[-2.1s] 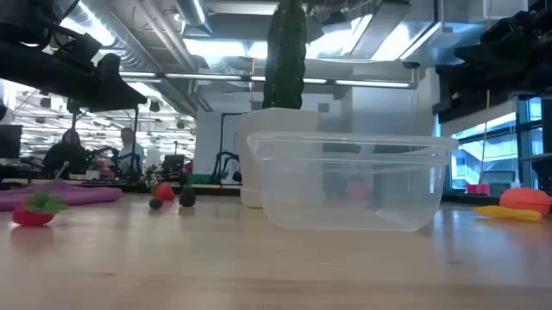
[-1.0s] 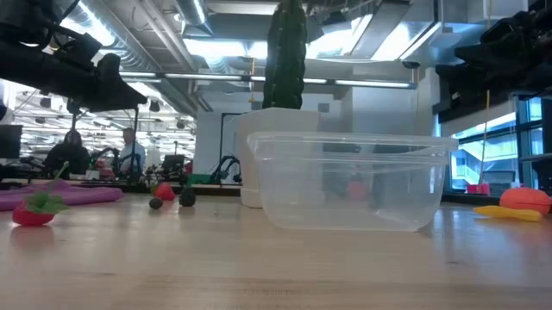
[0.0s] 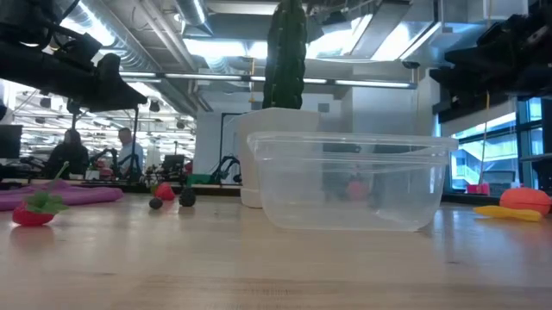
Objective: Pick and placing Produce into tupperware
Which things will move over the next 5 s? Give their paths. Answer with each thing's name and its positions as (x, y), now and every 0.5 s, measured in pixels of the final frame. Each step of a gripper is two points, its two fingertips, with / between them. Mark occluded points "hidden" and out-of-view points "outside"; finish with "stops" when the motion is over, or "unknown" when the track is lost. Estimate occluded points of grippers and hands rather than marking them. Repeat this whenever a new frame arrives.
robot's right gripper: (442, 58)/(428, 74) (431, 64)/(422, 82) (434, 57)/(420, 87) (434, 52)/(420, 84) (430, 52)/(419, 86) (425, 17)/(424, 45) (446, 76)/(470, 87) (472, 136)/(499, 140) (495, 175)/(525, 176) (500, 182)/(531, 183) (500, 182)/(531, 183)

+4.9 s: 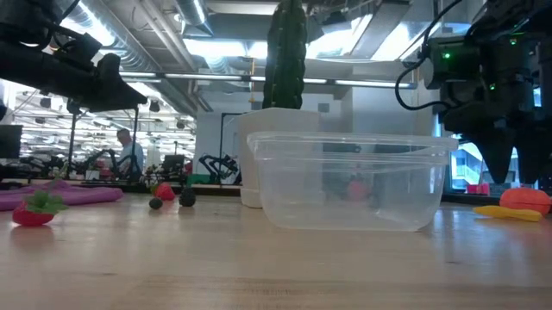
orange toy fruit: (525, 202) (525, 202) (525, 202) (525, 202) (525, 202) (524, 201) (527, 201) (529, 201) (529, 201) (528, 201) (444, 166)
robot's right gripper: (500, 182)/(531, 183) (497, 181)/(532, 183) (486, 179)/(525, 184) (485, 180)/(524, 184) (488, 184)/(527, 186) (492, 195)/(530, 192) (503, 200)/(541, 195) (516, 215)/(549, 202) (515, 215)/(540, 208) (515, 213)/(538, 207) (396, 117)/(414, 136)

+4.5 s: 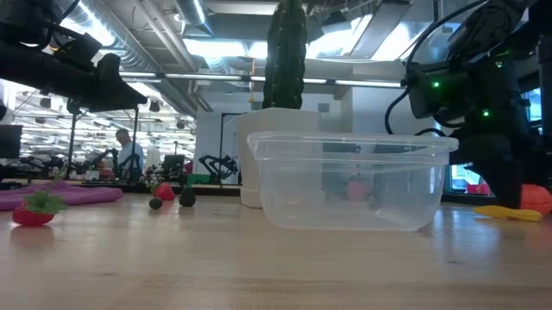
orange toy fruit: (528, 201) (444, 166) (360, 131) (315, 121) (329, 148) (337, 159) (336, 176) (333, 197) stops
robot's right gripper: (515, 213)/(538, 207) (396, 117)/(414, 136) (300, 18)/(305, 52) (316, 162)/(321, 175) (325, 162)/(327, 175) (329, 163)/(334, 177) (331, 163)/(336, 178) (377, 87)/(372, 112) outside outside outside

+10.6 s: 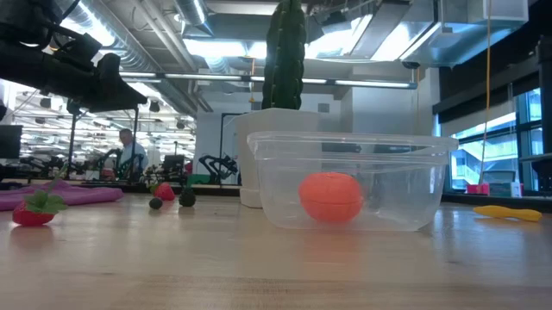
brown kiwi: hidden hidden hidden hidden hidden (411, 53) (367, 89) (332, 135) (338, 162) (344, 189) (346, 191)
robot's right gripper: outside outside outside outside outside (524, 93)/outside (312, 85)/(332, 109) (317, 160)/(336, 171) (327, 125)/(347, 141) (447, 68)/(464, 82) (483, 185)/(505, 189)

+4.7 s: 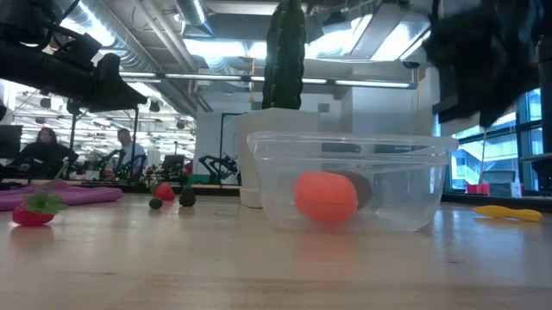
slender yellow toy vegetable: (507, 213) (507, 213) (507, 213) (431, 159) (355, 105) (309, 98) (308, 160) (314, 202) (317, 213) stops
robot's right gripper: (464, 126)/(484, 136) (484, 197)/(507, 202) (497, 222)/(515, 221) (490, 209)/(491, 209) (344, 62)/(345, 62) (321, 125)/(321, 125) (320, 144)/(322, 146) (359, 97)/(364, 107) (373, 91)/(385, 98) (375, 164)/(391, 166) (381, 182)/(398, 184)

